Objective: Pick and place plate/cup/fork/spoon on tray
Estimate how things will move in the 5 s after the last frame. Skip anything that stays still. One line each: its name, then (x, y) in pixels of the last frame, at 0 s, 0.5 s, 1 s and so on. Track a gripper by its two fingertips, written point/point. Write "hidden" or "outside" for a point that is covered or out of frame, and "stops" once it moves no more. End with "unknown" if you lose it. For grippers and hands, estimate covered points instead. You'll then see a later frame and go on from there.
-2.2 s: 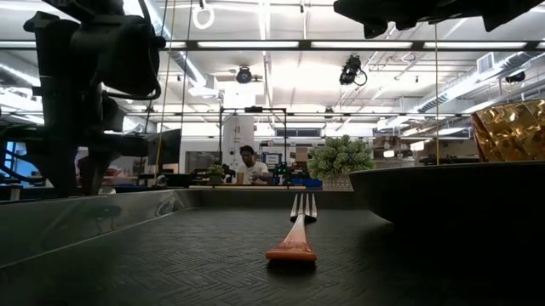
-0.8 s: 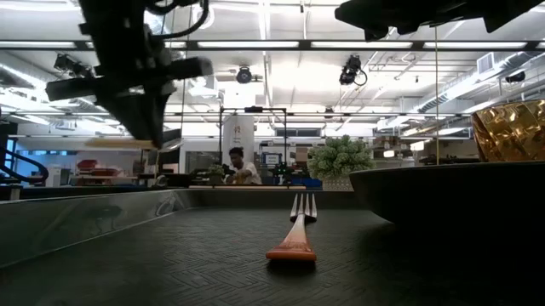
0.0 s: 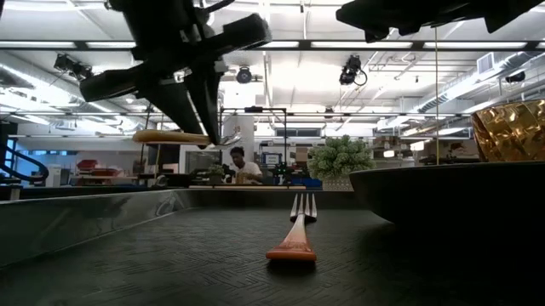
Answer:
spoon with yellow handle: (186, 138) (222, 133) (209, 173) (170, 201) (174, 219) (173, 227) stops
robot's left gripper: (207, 147)/(216, 144) (245, 145)/(256, 141) (241, 180)/(254, 176) (204, 203)/(218, 200) (203, 203)/(223, 199) (192, 198)/(216, 195) (282, 52)/(296, 47) (295, 49)/(295, 55) (267, 41)/(267, 41) (254, 69)/(254, 69) (228, 75)/(228, 75)
robot's right gripper: (341, 13)/(337, 16) (344, 13)/(340, 16) (344, 13)/(340, 17) (344, 14)/(340, 17) (344, 14)/(340, 17) (344, 14)/(340, 17) outside outside outside (401, 2)/(397, 6) (416, 10)/(412, 15)

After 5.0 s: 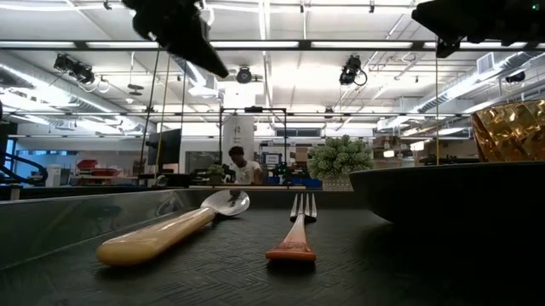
robot's left gripper: (228, 75)/(228, 75) (192, 81)/(192, 81) (159, 46)/(159, 46) (135, 46)/(135, 46) (118, 35)/(118, 34) (121, 40)/(118, 36) stops
robot's right gripper: (416, 10)/(412, 15) outside/(429, 4) (421, 34)/(421, 34) (415, 53)/(415, 55) stops

